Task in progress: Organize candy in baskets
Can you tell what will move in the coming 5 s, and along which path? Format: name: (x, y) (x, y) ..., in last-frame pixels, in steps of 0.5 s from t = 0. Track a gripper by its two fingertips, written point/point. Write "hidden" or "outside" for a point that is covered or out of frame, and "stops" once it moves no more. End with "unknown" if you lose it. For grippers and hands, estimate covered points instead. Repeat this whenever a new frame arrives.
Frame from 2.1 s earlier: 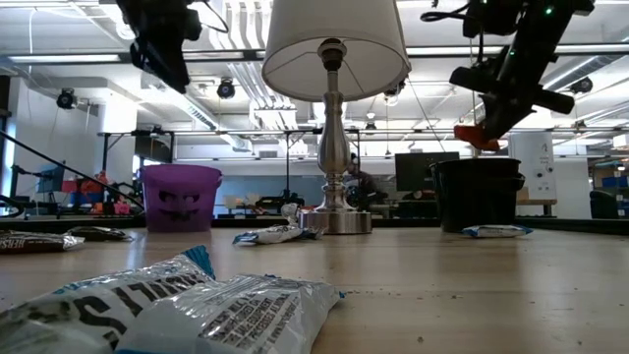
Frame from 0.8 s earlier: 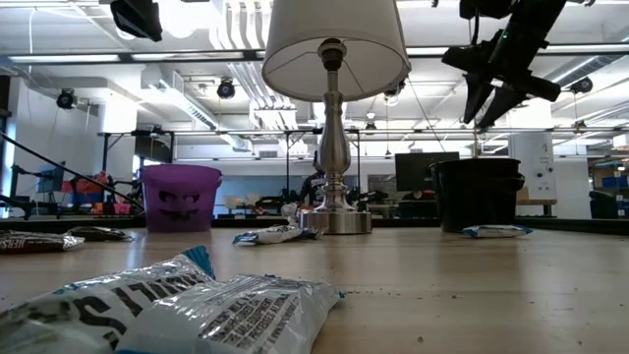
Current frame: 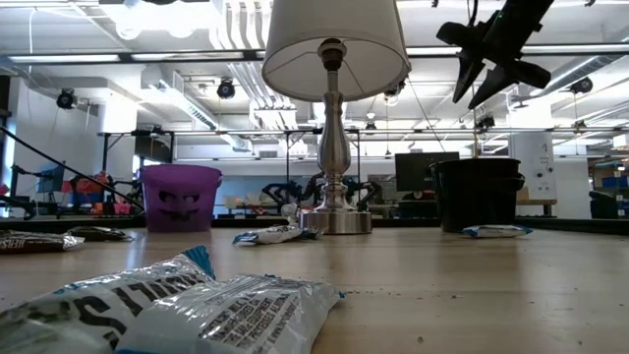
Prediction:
white and blue Hershey's bar: (103, 307) (103, 307) (103, 307) (103, 307) (103, 307) (103, 307) (103, 307) (103, 307) (103, 307) (104, 294) (106, 199)
white and blue candy bar with fine print: (232, 318) (232, 318) (232, 318) (232, 318) (232, 318) (232, 318) (232, 318) (232, 318) (232, 318) (235, 318) (257, 318)
robot's left gripper: outside outside (195, 25)/outside (233, 93)/(243, 70) (225, 111)/(240, 90) (145, 147)/(168, 123) (151, 190)/(179, 161) (107, 221)/(136, 190) (125, 227)/(160, 192) (121, 279)/(158, 248) (111, 350)/(135, 343)
robot's right gripper: (455, 103)/(467, 109) (456, 105)/(468, 111) (456, 104)/(467, 110) (477, 107)/(486, 113) (488, 110)/(496, 115) (492, 111)/(499, 116) (492, 110)/(500, 115) (493, 108)/(500, 114) (493, 108)/(500, 114) (493, 107)/(501, 114) (495, 101)/(502, 108)

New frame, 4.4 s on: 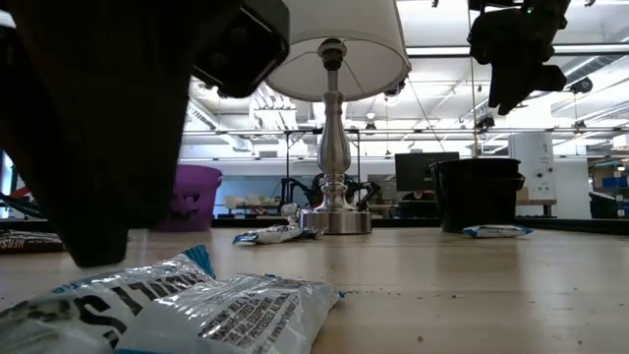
white and blue Hershey's bar: (103, 307) (106, 212) (108, 117) (110, 41) hidden hidden hidden hidden hidden hidden hidden
white and blue candy bar with fine print: (232, 318) (254, 318) (277, 318) (295, 319) stops
robot's left gripper: (110, 263)/(144, 234) (113, 347)/(145, 336) (178, 195)/(178, 195) (101, 20)/(101, 20) outside outside outside outside outside (29, 30)/(17, 6) (60, 38)/(49, 21)
robot's right gripper: (493, 107)/(501, 114) (495, 103)/(502, 109) (497, 96)/(504, 103) (496, 96)/(503, 103) (495, 96)/(502, 103) (494, 97)/(501, 104) (494, 97)/(501, 104) (495, 91)/(502, 100) (473, 55)/(476, 70) (458, 74)/(462, 90) (579, 35)/(564, 61)

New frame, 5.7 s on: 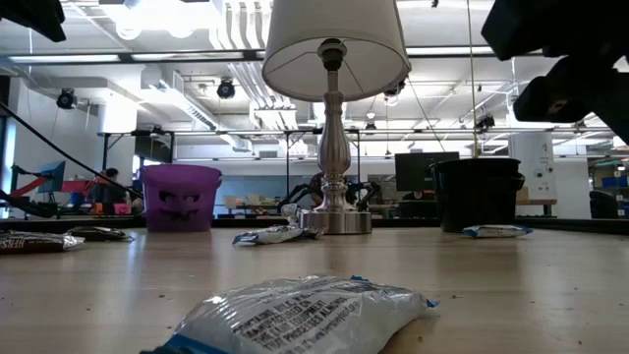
robot's left gripper: (58, 37)/(50, 18) (57, 37)/(52, 18) (56, 37)/(53, 17) (56, 36)/(53, 16) (56, 36)/(53, 17) (49, 36)/(46, 16) (49, 36)/(46, 16) (50, 38)/(46, 19) (93, 42)/(94, 25) outside outside
robot's right gripper: outside outside outside outside outside outside (613, 77)/(610, 78) (432, 64)/(432, 64) outside outside outside

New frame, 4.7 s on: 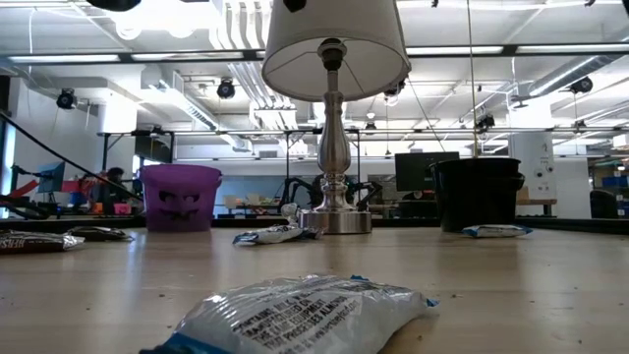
pale wrapped candy bar: hidden hidden hidden hidden hidden hidden (174, 61) (174, 84) (173, 113) (173, 136) hidden
robot's left gripper: outside outside outside outside outside outside (187, 33)/(187, 32) (159, 83)/(159, 83) (158, 108)/(158, 108) (180, 132)/(180, 132) (191, 132)/(192, 133)
robot's right gripper: outside outside outside outside outside outside outside/(226, 1) (333, 70)/(339, 83) (432, 142)/(430, 145) (489, 167)/(482, 169) (475, 139)/(473, 145)

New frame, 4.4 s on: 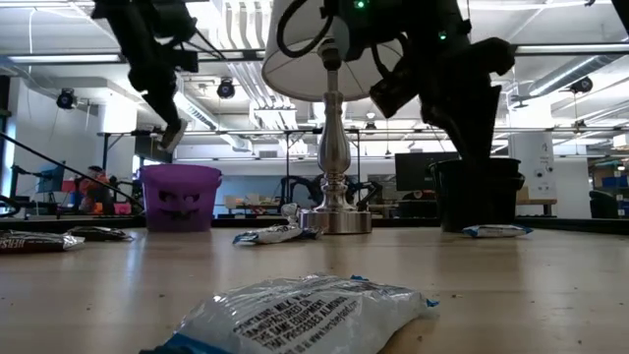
robot's left gripper: (176, 127)/(176, 127) (193, 132)/(194, 132) (192, 122)/(193, 121) (182, 91)/(183, 88) (177, 87)/(179, 84) (178, 90)/(180, 87) (181, 88)/(184, 84) (181, 88)/(184, 84) (187, 75)/(187, 67) (189, 65)/(185, 50) (221, 96)/(221, 83)
robot's right gripper: (484, 169)/(477, 170) (485, 145)/(481, 149) (416, 135)/(419, 145) (342, 165)/(348, 172) (305, 174)/(306, 180) (285, 157)/(282, 162) (284, 155)/(278, 158) (282, 175)/(275, 178) (274, 161)/(269, 167) (315, 100)/(311, 108) (381, 51)/(385, 60)

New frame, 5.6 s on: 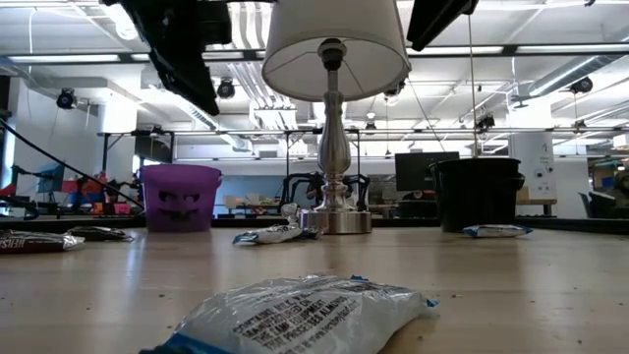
white and blue Hershey's bar: (272, 235) (272, 235) (272, 235) (272, 235) (272, 235) (274, 235) (276, 234) (254, 219) (224, 147) (195, 76) (178, 52)
robot's left gripper: (216, 113)/(214, 100) (200, 142)/(189, 133) (183, 181)/(183, 170) (201, 201)/(209, 189) (241, 209)/(253, 196) (243, 238)/(255, 228) (250, 259)/(258, 256) (219, 241)/(219, 241) (185, 160)/(185, 160) (180, 81)/(180, 81) (161, 58)/(161, 58)
robot's right gripper: (412, 43)/(415, 52) (413, 45)/(417, 53) (415, 45)/(419, 53) (422, 43)/(424, 53) (430, 39)/(429, 51) (432, 38)/(430, 50) (437, 35)/(434, 48) (437, 32)/(434, 46) (401, 9)/(401, 28) outside/(325, 1) (269, 12)/(283, 33)

